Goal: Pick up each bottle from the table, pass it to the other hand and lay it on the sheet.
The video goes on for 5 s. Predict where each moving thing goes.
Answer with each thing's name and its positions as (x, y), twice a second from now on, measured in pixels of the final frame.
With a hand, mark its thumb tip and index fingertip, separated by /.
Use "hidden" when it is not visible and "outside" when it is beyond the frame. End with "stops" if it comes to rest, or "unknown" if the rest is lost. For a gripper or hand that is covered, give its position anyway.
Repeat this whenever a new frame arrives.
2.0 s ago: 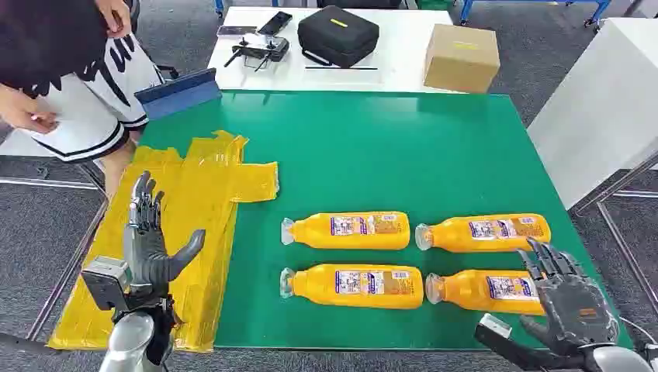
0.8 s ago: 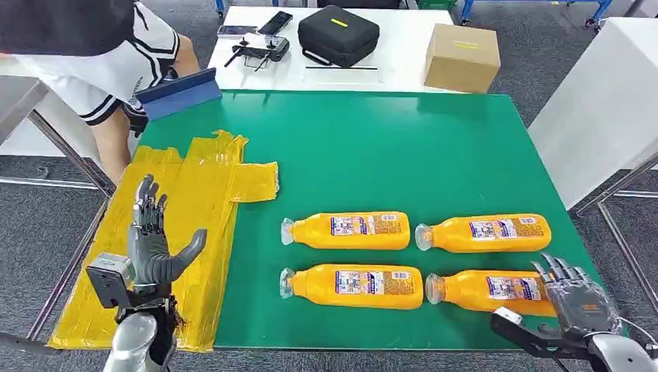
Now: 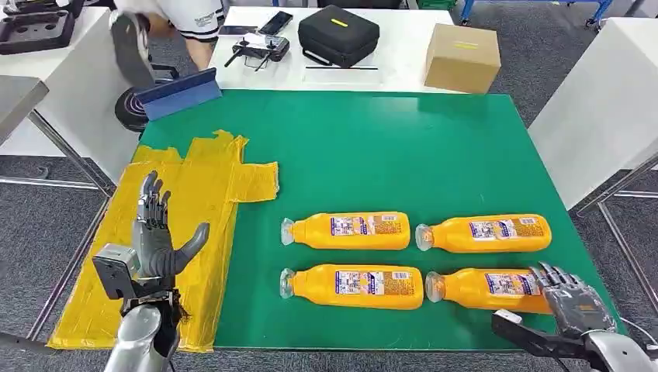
orange detergent bottle: (501, 290) (500, 287) (498, 286) (497, 285) (496, 285) (490, 276) (485, 267) (481, 239) (452, 206) (395, 188) (324, 185)
orange detergent bottle: (356, 286) (356, 286) (356, 286) (356, 286) (356, 286) (350, 285) (344, 285) stops
left robot hand: (205, 226)/(153, 174) (206, 227)/(154, 176) (207, 227)/(156, 176) (208, 228)/(157, 177) (209, 228)/(158, 178) (207, 229)/(157, 180) (206, 231)/(156, 183) (208, 233)/(157, 187) (220, 238)/(171, 188) (240, 235)/(195, 179) (260, 229)/(221, 164)
right robot hand: (535, 327)/(532, 268) (529, 321)/(528, 264) (524, 317)/(526, 265) (519, 314)/(524, 266) (514, 310)/(522, 267) (512, 304)/(518, 259) (511, 297)/(514, 250) (502, 280)/(511, 229) (444, 238)/(476, 199) (376, 225)/(419, 203) (311, 229)/(352, 199)

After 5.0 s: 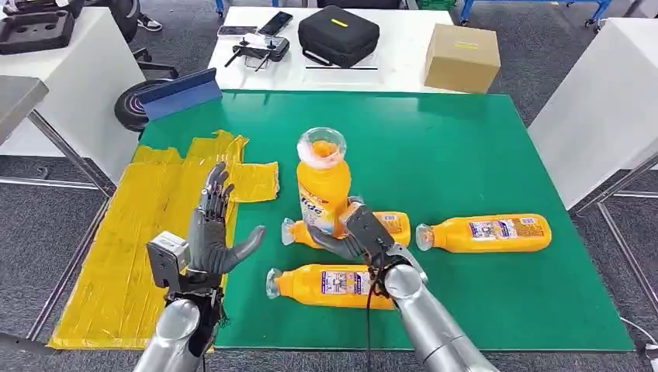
orange detergent bottle: (324, 185) (285, 184) (267, 185) (251, 192) (246, 194) (240, 194) (235, 194) (225, 194) (215, 193) (205, 195) (196, 202)
left robot hand: (260, 229)/(221, 164) (269, 227)/(234, 159) (276, 231)/(243, 162) (278, 230)/(252, 153) (269, 227)/(248, 152) (266, 222)/(243, 162) (265, 216)/(239, 174) (257, 213)/(233, 176) (247, 210)/(225, 175) (236, 212)/(217, 177) (223, 221)/(207, 183)
right robot hand: (311, 229)/(352, 199) (280, 230)/(317, 192) (276, 237)/(300, 190) (266, 240)/(281, 193) (260, 237)/(275, 194) (254, 235)/(266, 189) (248, 233)/(257, 183) (246, 238)/(254, 180) (245, 246)/(253, 178) (262, 250)/(272, 176) (307, 247)/(321, 173)

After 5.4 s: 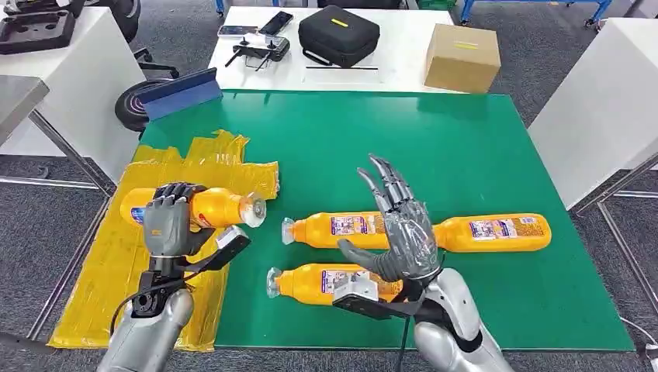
orange detergent bottle: (189, 208) (173, 201) (159, 200) (166, 188) (170, 187) (170, 192) stops
left robot hand: (213, 228)/(199, 187) (203, 216)/(187, 178) (191, 209)/(171, 173) (194, 208)/(173, 168) (204, 212)/(188, 173) (224, 244)/(189, 195) (231, 242)/(196, 191) (241, 235)/(205, 185) (243, 235)/(208, 185) stops
right robot hand: (342, 245)/(360, 171) (386, 241)/(408, 171) (421, 246)/(446, 180) (442, 244)/(467, 178) (449, 243)/(464, 177) (519, 249)/(502, 188) (550, 243)/(537, 183) (526, 243)/(519, 193) (493, 250)/(482, 209) (489, 245)/(485, 201) (487, 245)/(486, 203)

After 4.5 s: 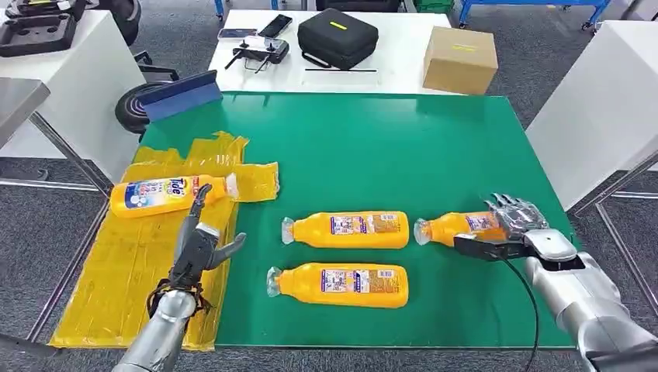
orange detergent bottle: (480, 229) (475, 226) (471, 224) (456, 202) (427, 183) (378, 177) (337, 174) (309, 176) (281, 179) (258, 184) (246, 189)
left robot hand: (243, 236)/(209, 186) (243, 239)/(208, 189) (243, 241)/(208, 192) (240, 247)/(204, 197) (246, 247)/(209, 194) (263, 238)/(229, 174) (273, 232)/(240, 163) (273, 230)/(238, 163) (273, 228)/(236, 164) (273, 228)/(234, 166) (269, 229)/(232, 170)
right robot hand: (489, 245)/(485, 201) (487, 245)/(486, 203) (484, 245)/(486, 205) (470, 230)/(480, 185) (433, 217)/(453, 173) (364, 212)/(396, 180) (316, 212)/(353, 185) (298, 218)/(331, 185) (280, 224)/(308, 186) (264, 228)/(289, 185) (254, 230)/(273, 186)

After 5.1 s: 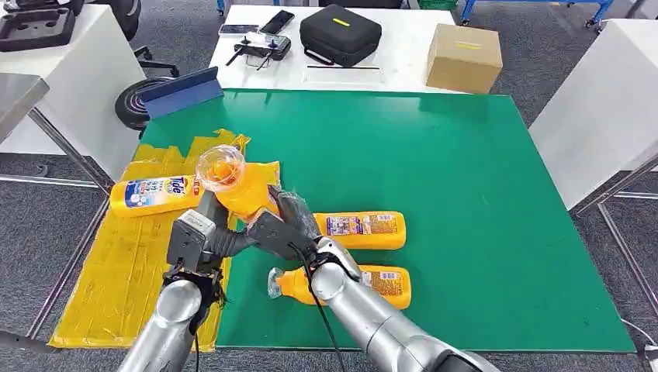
orange detergent bottle: (244, 189) (241, 190) (238, 190) (235, 189) (232, 190) (222, 194) (206, 199) (185, 203) (184, 218) (174, 224) (165, 227)
left robot hand: (267, 228)/(232, 170) (264, 227)/(232, 172) (263, 224)/(231, 174) (262, 222)/(229, 177) (261, 220)/(226, 179) (255, 217)/(215, 182) (236, 216)/(196, 181) (211, 221)/(178, 179) (209, 236)/(197, 189) (199, 238)/(183, 197) (191, 243)/(176, 197)
right robot hand: (252, 230)/(270, 187) (248, 232)/(269, 191) (246, 232)/(267, 192) (245, 232)/(265, 192) (242, 238)/(262, 191) (233, 263)/(254, 185) (246, 260)/(265, 174) (293, 253)/(318, 175) (337, 248)/(351, 182) (359, 239)/(373, 178) (367, 238)/(377, 177)

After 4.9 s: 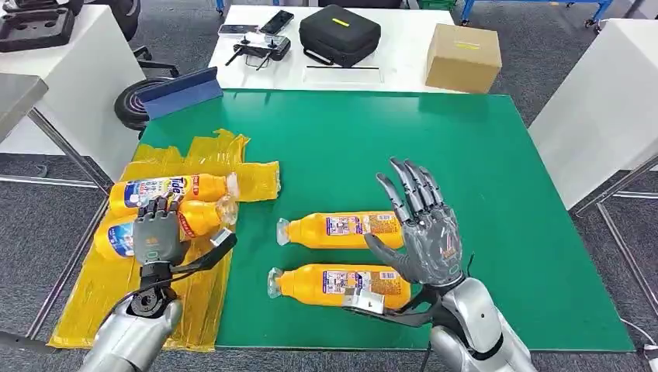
orange detergent bottle: (164, 227) (169, 227) (181, 224) stops
left robot hand: (191, 243)/(175, 198) (192, 245)/(179, 191) (205, 243)/(179, 201) (213, 238)/(174, 187) (221, 233)/(177, 173) (221, 235)/(176, 173) (220, 235)/(173, 174) (219, 233)/(171, 173) (218, 229)/(170, 171) stops
right robot hand: (367, 237)/(379, 177) (369, 240)/(368, 177) (382, 244)/(370, 182) (421, 246)/(407, 189) (424, 245)/(410, 191) (401, 249)/(387, 197) (388, 250)/(377, 202) (381, 247)/(370, 200) (374, 243)/(363, 196) (372, 243)/(362, 201) (370, 243)/(362, 206)

